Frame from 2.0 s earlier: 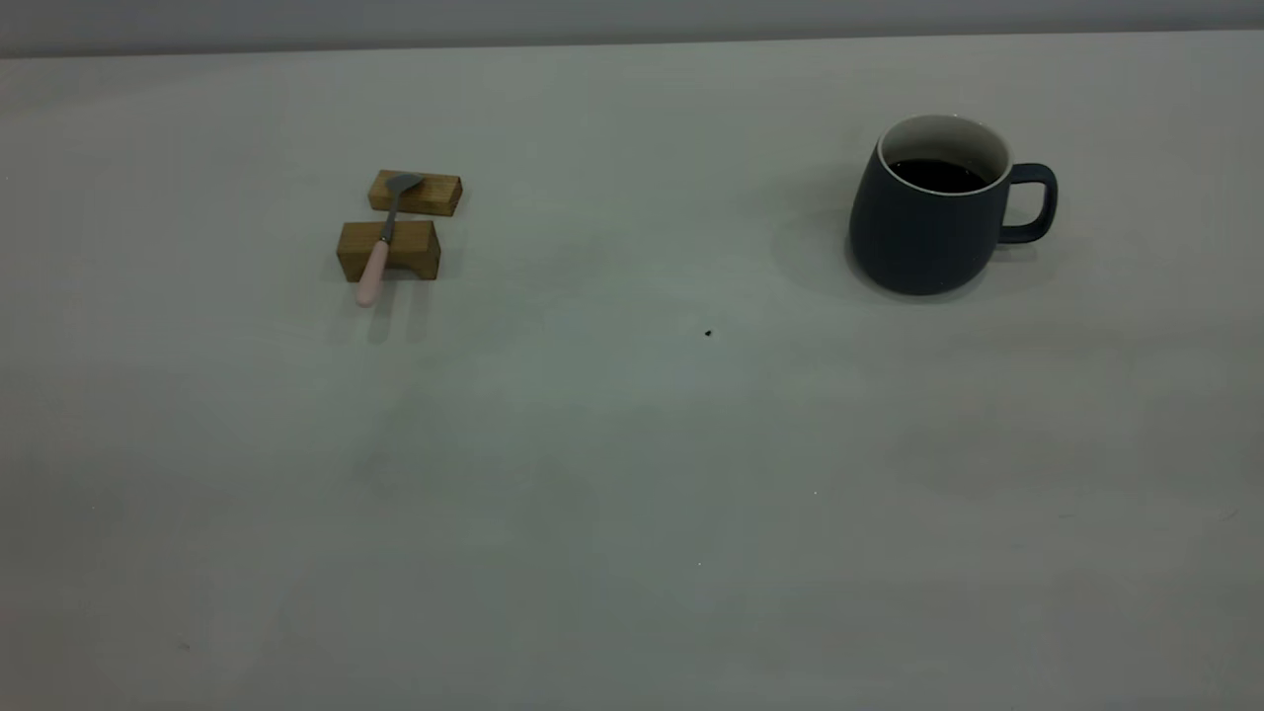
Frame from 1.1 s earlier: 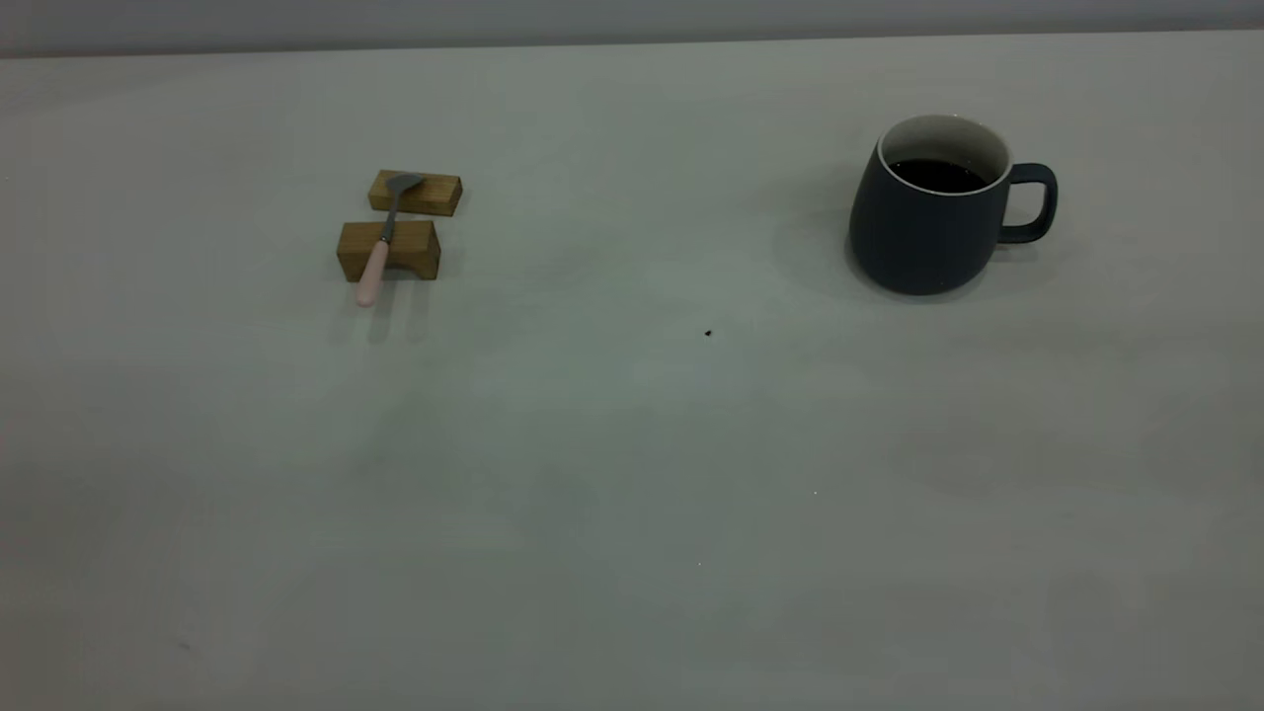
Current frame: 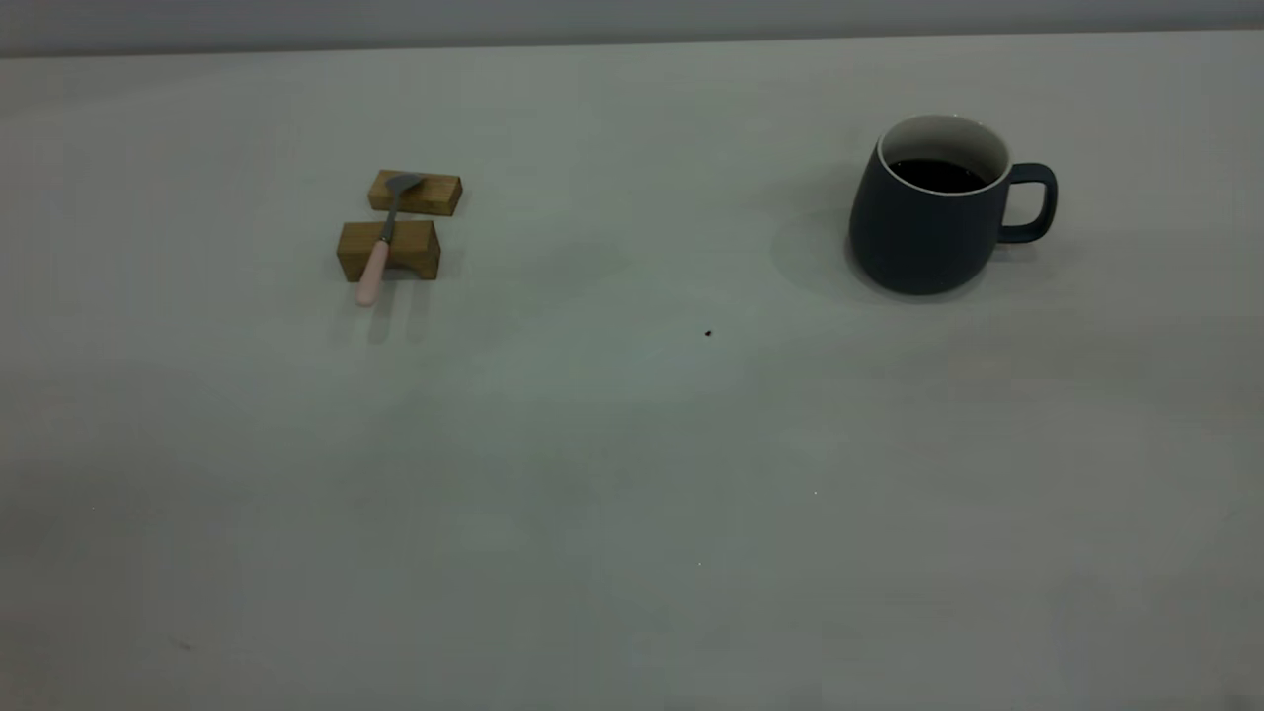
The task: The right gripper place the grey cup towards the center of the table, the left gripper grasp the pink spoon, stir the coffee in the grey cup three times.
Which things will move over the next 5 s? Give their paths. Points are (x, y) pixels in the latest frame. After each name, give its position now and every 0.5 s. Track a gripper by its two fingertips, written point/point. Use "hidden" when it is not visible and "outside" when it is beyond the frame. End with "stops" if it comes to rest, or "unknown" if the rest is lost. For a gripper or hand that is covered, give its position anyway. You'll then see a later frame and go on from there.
grey cup: (940, 205) (940, 205) (940, 205) (940, 205) (940, 205) (873, 208) (785, 212) (708, 214) (645, 215) (642, 210) (638, 205)
robot's right gripper: outside outside (1092, 65)/(1124, 8) (1072, 176)/(1057, 115) (1035, 214)/(1022, 157) (1019, 220)/(1013, 190) (903, 228)/(898, 212) (750, 217)/(749, 199) (719, 220)/(719, 202) (706, 209)/(710, 180) (721, 175)/(732, 131)

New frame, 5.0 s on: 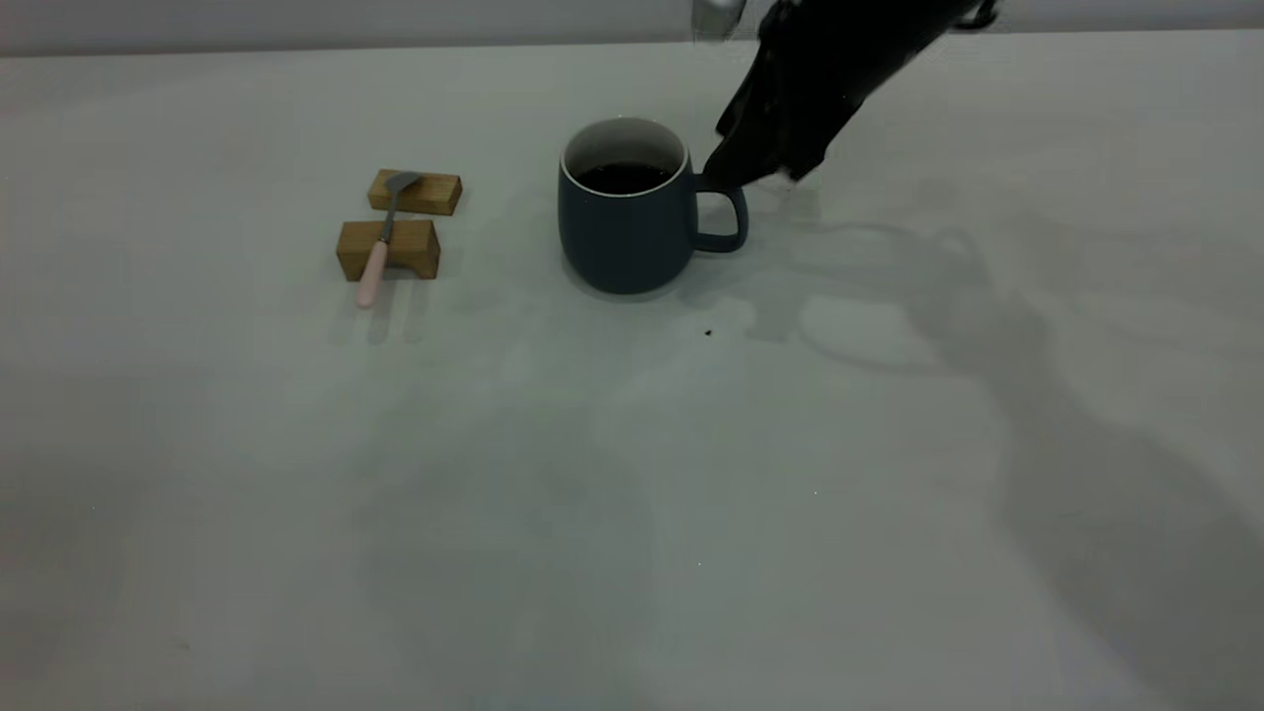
robot's left gripper: outside outside outside outside outside outside outside outside outside/(9, 144) (259, 226)/(347, 216) (320, 306)/(399, 298)
robot's right gripper: (717, 180)/(728, 137) (926, 46)/(994, 38) outside outside outside outside stops

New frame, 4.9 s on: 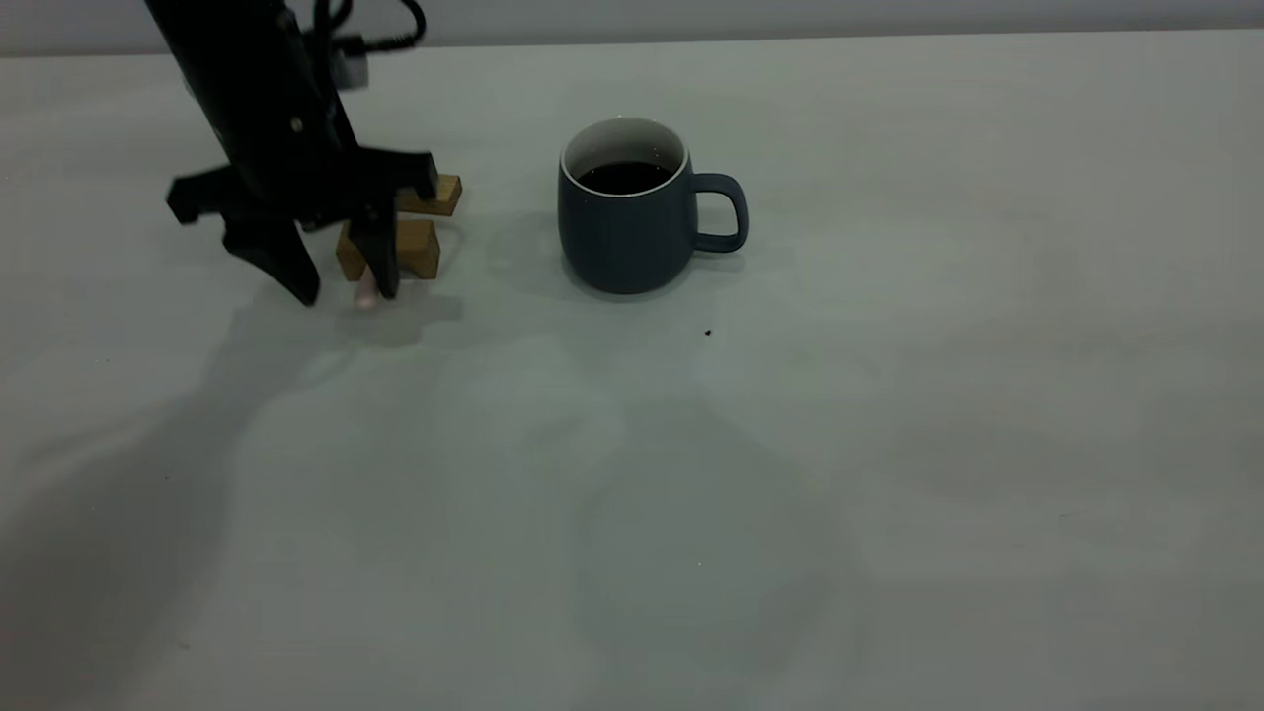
pink-handled spoon: (385, 239) (406, 169) (427, 99) (480, 66) (574, 82) (655, 110) (630, 96) (694, 118) (653, 116) (656, 129) (655, 137)
robot's left gripper: (314, 292)/(394, 284) (356, 314)/(392, 311) (354, 240)/(375, 237) (602, 7)/outside outside (720, 43)/(713, 36) (683, 55)/(676, 47) (761, 76)/(754, 67) (684, 89)/(678, 81) (741, 75)/(736, 66) (668, 85)/(662, 78)

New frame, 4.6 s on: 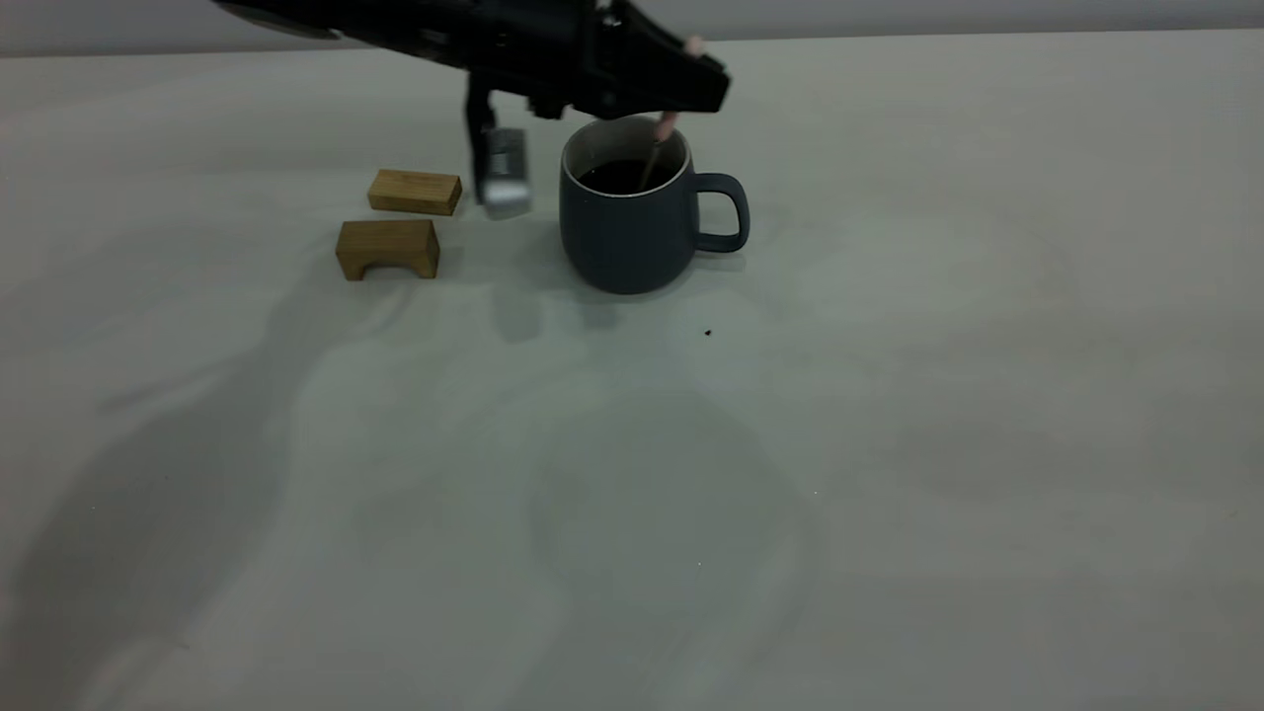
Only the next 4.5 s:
pink-handled spoon: (664, 134) (652, 138) (640, 141) (629, 144) (645, 151) (663, 158) stops
robot's left gripper: (722, 95)/(718, 87) (688, 70)/(682, 61) (743, 115)/(739, 104) (690, 114)/(687, 103) (673, 109)/(687, 40) outside outside outside outside outside

